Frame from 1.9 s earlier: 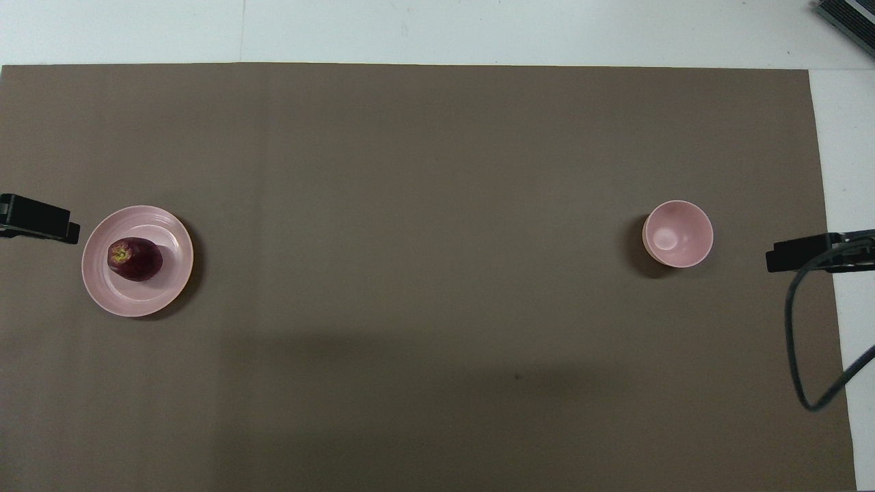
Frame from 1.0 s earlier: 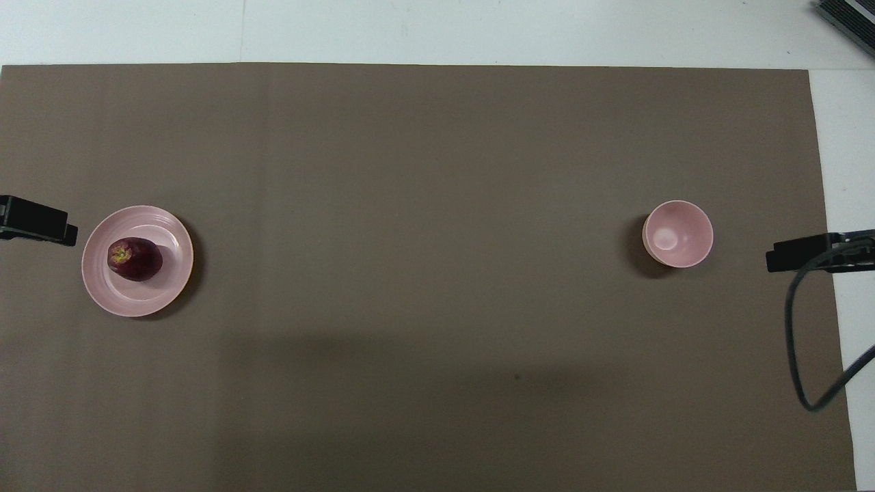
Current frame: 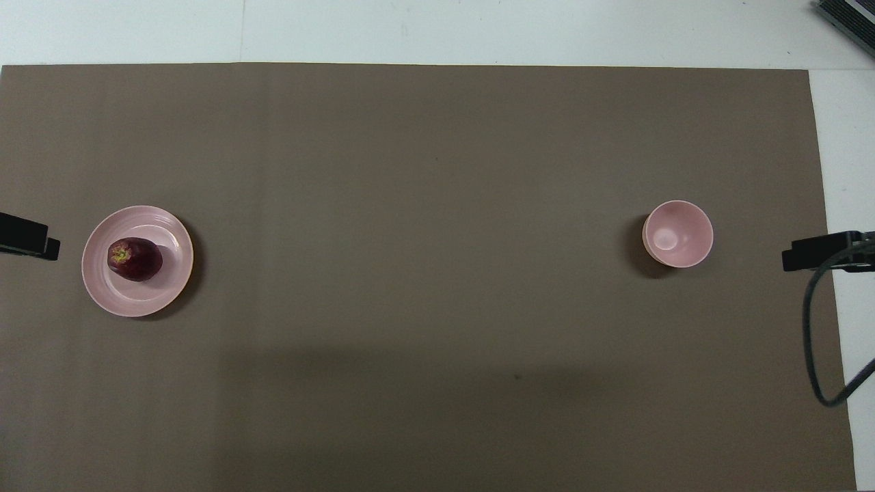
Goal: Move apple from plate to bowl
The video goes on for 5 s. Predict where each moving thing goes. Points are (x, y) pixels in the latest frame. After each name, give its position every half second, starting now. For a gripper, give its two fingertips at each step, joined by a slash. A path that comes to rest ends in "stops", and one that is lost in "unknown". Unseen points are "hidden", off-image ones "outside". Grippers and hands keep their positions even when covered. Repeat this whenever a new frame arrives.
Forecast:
dark red apple: (135, 258) (135, 258) (135, 258) (135, 258) (135, 258) (135, 258) (135, 258) (134, 257) (131, 255) (144, 250) (183, 250)
robot's left gripper: (49, 250)/outside (61, 252)/outside (71, 255)/(2, 255) (99, 262)/(38, 260) (125, 279)/(70, 276) (157, 277)/(108, 274) (160, 259)/(111, 254) (156, 256)/(118, 253) (153, 254)/(116, 251) (164, 242)/(129, 244) (207, 234)/(179, 251)
robot's right gripper: (872, 263)/(789, 261) outside/(794, 261) outside/(796, 261) outside/(796, 262) outside/(795, 262) (862, 258)/(783, 255) (861, 258)/(782, 256) (861, 258)/(782, 256) (861, 258)/(782, 256) (828, 256)/(751, 258) (780, 257)/(719, 254)

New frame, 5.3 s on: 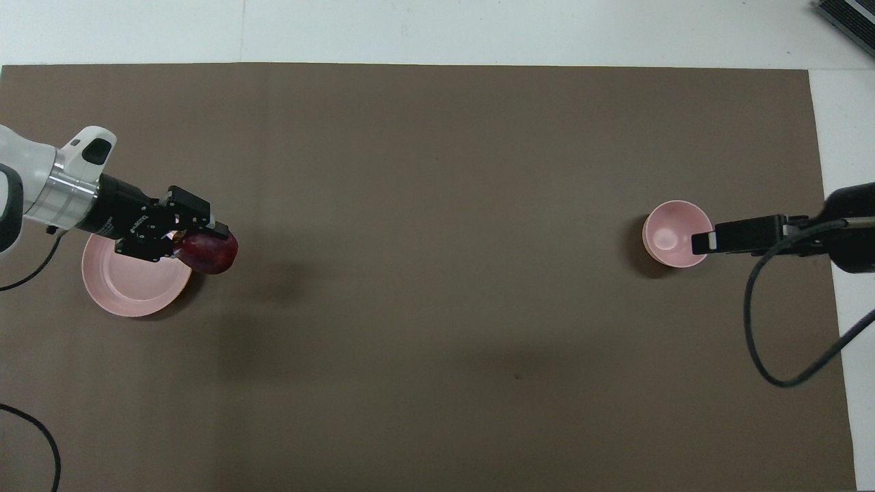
dark red apple: (206, 250) (230, 256) (254, 266) (318, 258) (406, 246) (470, 255) (511, 273) (529, 281) (527, 276) stops
robot's left gripper: (224, 233)/(197, 254) (247, 240)/(218, 262) (272, 249)/(243, 273) (338, 236)/(315, 274) (411, 219)/(396, 268) (493, 225)/(484, 277) (527, 245)/(519, 299) (538, 252)/(531, 307) (533, 244)/(528, 299) stops
robot's right gripper: (751, 248)/(696, 244) (679, 230)/(638, 227) (603, 239)/(569, 234) (561, 255)/(535, 252) (517, 259)/(494, 251) (512, 260)/(491, 245) (515, 262)/(495, 246) (523, 274)/(507, 257) (530, 280)/(515, 264) (528, 285)/(511, 271) (527, 287)/(510, 274)

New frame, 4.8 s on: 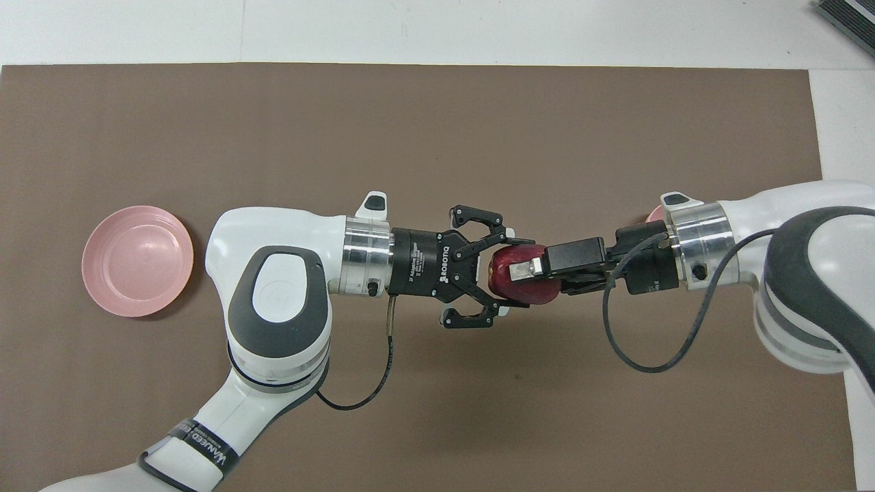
dark red apple: (525, 275) (534, 273) (572, 266) (645, 250) (681, 214) hidden hidden hidden hidden hidden hidden
robot's left gripper: (532, 244)/(527, 299) (527, 238)/(521, 307) (488, 233)/(476, 298) (419, 249)/(388, 297) (365, 260)/(320, 288) (299, 259)/(246, 268) (221, 239)/(164, 239) (138, 210)/(72, 213) (127, 208)/(56, 202) (102, 224)/(26, 224) (84, 240)/(7, 243)
robot's right gripper: (527, 286)/(511, 273) (529, 288)/(511, 276) (579, 280)/(555, 271) (668, 258)/(629, 259) (713, 209)/(666, 228) (714, 203)/(674, 232) (711, 208)/(672, 236) (707, 213)/(668, 240) stops

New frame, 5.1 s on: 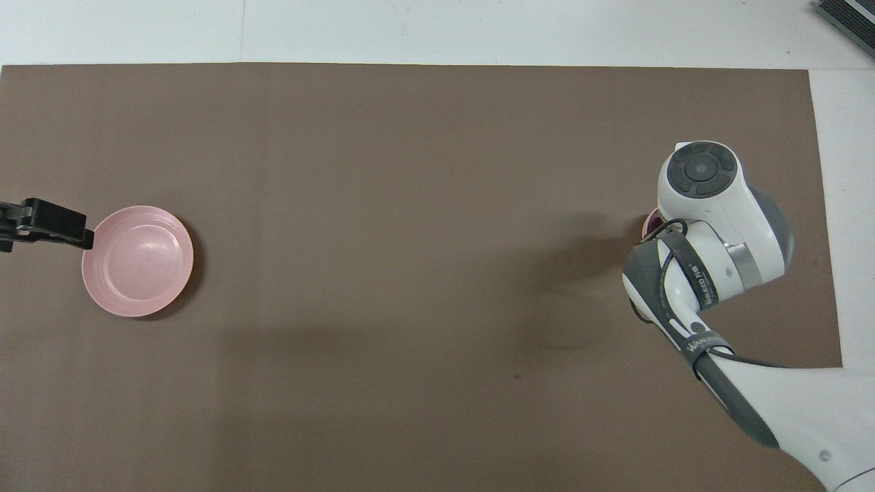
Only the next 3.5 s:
robot's right gripper: (709, 214)/(665, 243) (711, 210)/(656, 226) (742, 232)/(673, 229) (859, 257)/(771, 245) outside/(812, 264) outside/(802, 273) stops

